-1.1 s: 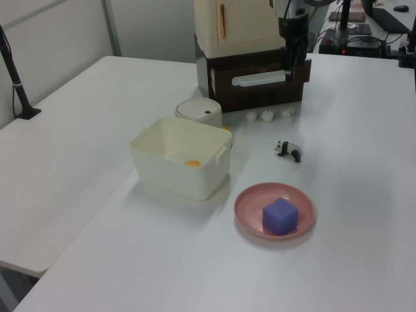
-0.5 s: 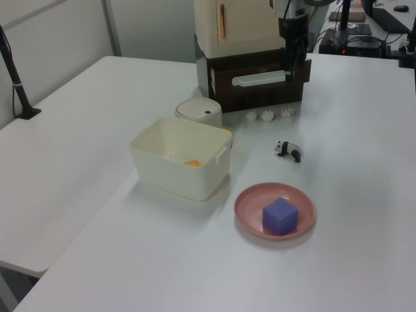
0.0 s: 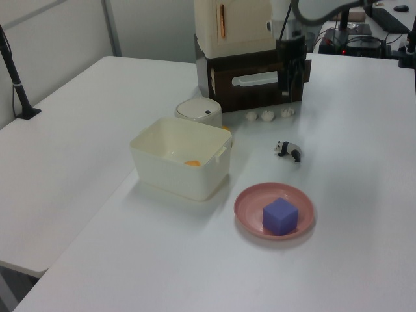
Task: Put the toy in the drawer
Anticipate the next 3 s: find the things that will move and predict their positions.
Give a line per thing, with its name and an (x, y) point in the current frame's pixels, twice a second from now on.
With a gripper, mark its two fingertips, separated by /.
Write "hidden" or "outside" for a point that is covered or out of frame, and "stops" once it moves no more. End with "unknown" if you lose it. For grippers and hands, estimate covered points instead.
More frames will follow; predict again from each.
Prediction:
panda toy: (289, 151) (289, 151) (284, 146) (277, 125) (266, 58) (263, 42) (249, 63)
gripper: (298, 90)/(288, 103) (293, 130)/(285, 145) (293, 148)/(289, 160) (278, 124)/(275, 131) (268, 53)/(267, 59) (266, 44)/(265, 51) (266, 44)/(262, 62)

